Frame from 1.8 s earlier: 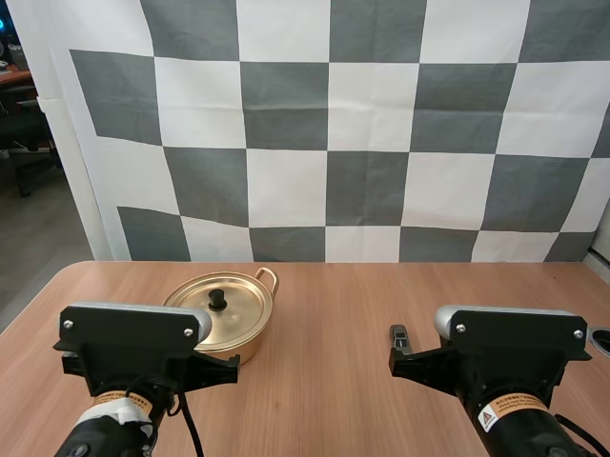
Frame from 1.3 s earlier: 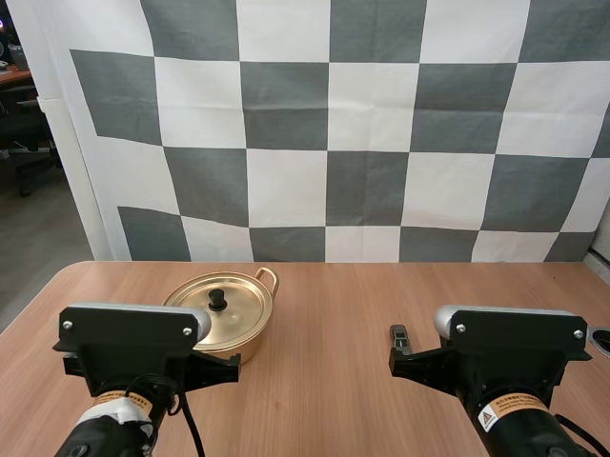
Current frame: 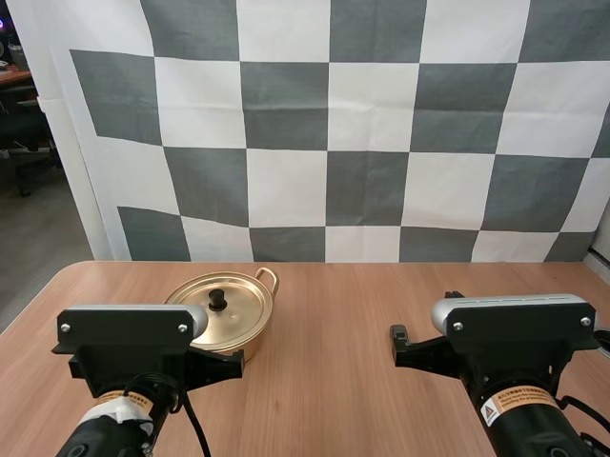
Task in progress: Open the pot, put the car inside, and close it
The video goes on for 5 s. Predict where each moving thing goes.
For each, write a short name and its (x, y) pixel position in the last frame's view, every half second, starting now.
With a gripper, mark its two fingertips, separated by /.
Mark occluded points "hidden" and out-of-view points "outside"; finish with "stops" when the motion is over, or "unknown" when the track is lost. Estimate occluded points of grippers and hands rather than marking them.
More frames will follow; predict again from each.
robot's left gripper: (186, 322)/(186, 322) (184, 313)/(184, 313) (146, 206)/(146, 206) (102, 58)/(102, 58) (151, 47)/(151, 47) (184, 186)/(184, 186) (188, 277)/(188, 277) (162, 267)/(211, 289) (182, 242)/(230, 260) (193, 274)/(237, 288) (200, 284)/(240, 297)
robot's right gripper: (455, 302)/(455, 302) (454, 299)/(454, 299) (479, 190)/(479, 190) (521, 115)/(521, 115) (447, 102)/(447, 102) (418, 176)/(418, 176) (418, 190)/(418, 190) stops

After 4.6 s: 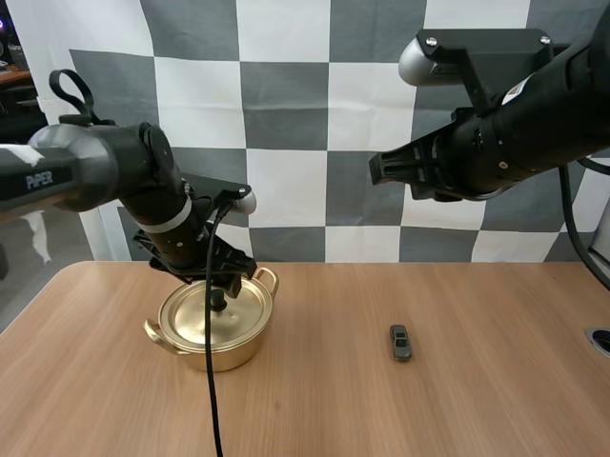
gold pot lid with black knob: (215, 310) (215, 310) (215, 310) (215, 310) (215, 309) (216, 278) (225, 209) (193, 127) (137, 99) (142, 99) (143, 99)
robot's left gripper: (195, 277)/(238, 291) (201, 287)/(241, 300) (203, 293)/(242, 306) (204, 291)/(242, 304) (216, 296)/(231, 300) (215, 282)/(230, 287) (221, 192)/(239, 196) (181, 103)/(209, 112) (110, 68)/(151, 84) (115, 68)/(155, 83) (115, 68)/(155, 83)
robot's right gripper: (418, 189)/(418, 189) (418, 189)/(418, 189) (418, 189)/(418, 189) (418, 189)/(418, 189) (418, 189)/(418, 189) (418, 189)/(418, 189) (419, 192)/(419, 192) (406, 230)/(406, 230) (408, 287)/(409, 287) (405, 287)/(429, 282) (391, 295)/(432, 283)

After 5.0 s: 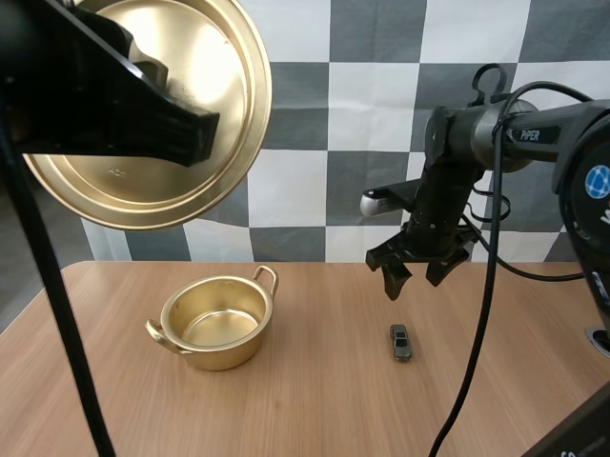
gold pot lid with black knob: (143, 99) (142, 99) (142, 99) (141, 99) (139, 99) (139, 99) (138, 99) (83, 92) (24, 100) (0, 124) (0, 147)
small gray toy car: (400, 343) (400, 343) (400, 343) (400, 343) (400, 343) (395, 334) (385, 313) (349, 223) (281, 260) (248, 298) (232, 294)
robot's left gripper: (115, 68)/(155, 83) (115, 68)/(155, 83) (115, 68)/(154, 83) (114, 68)/(154, 84) (112, 68)/(152, 84) (112, 68)/(152, 84) (112, 68)/(152, 84) (18, 57)/(73, 80) outside outside outside
robot's right gripper: (391, 295)/(432, 283) (384, 278)/(423, 265) (380, 322)/(418, 312) (380, 337)/(418, 326) (379, 353)/(416, 342) (390, 353)/(407, 347) (371, 313)/(388, 309) (345, 204)/(363, 199) (269, 247)/(284, 239) (224, 309)/(238, 299) (215, 290)/(228, 281)

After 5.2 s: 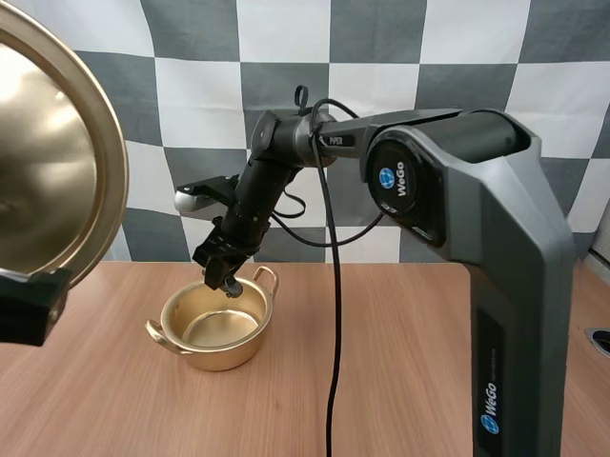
gold pot lid with black knob: (0, 152) (0, 153) (0, 150) (0, 150) (0, 150) (0, 150) (0, 150) (65, 229) (151, 237) (184, 260) (208, 293)
small gray toy car: (225, 282) (222, 308) (223, 320) (221, 324) (215, 330) (210, 336) stops
robot's left gripper: outside outside outside outside outside outside outside (33, 208)/(71, 221) (148, 190)/(171, 200) (190, 261)/(207, 268) (206, 273)/(223, 279)
robot's right gripper: (210, 284)/(223, 276) (210, 311)/(224, 303) (210, 326)/(223, 319) (205, 325)/(218, 319) (179, 344)/(206, 327) (180, 320)/(207, 300) (197, 280)/(224, 256) (302, 151)/(340, 126) (364, 45)/(426, 11) outside outside

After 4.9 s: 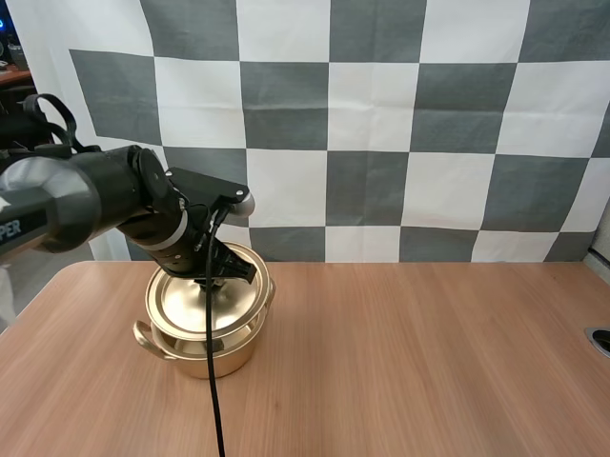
gold pot lid with black knob: (208, 290) (209, 303) (210, 313) stops
robot's left gripper: (207, 272)/(223, 278) (209, 285)/(224, 291) (210, 297)/(225, 302) (207, 296)/(225, 301) (196, 283)/(235, 301) (187, 244)/(225, 264) (177, 220)/(215, 245) (192, 225)/(194, 226) (167, 195)/(167, 195) (136, 185)/(136, 185) (141, 218)/(141, 218)
robot's right gripper: outside outside outside outside outside outside outside outside outside (568, 120)/(568, 120) (480, 196)/(481, 196)

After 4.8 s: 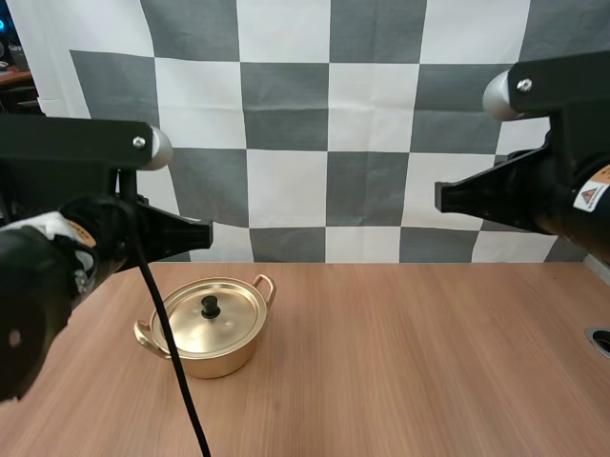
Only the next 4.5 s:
robot's left gripper: (141, 210)/(141, 210) (149, 239)/(149, 239) (176, 325)/(176, 325) stops
robot's right gripper: (503, 173)/(503, 173) (462, 217)/(462, 216) (463, 266)/(464, 266) (462, 294)/(462, 294) (459, 325)/(459, 325) (459, 328)/(459, 328) (460, 327)/(460, 327) (452, 327)/(452, 327) stops

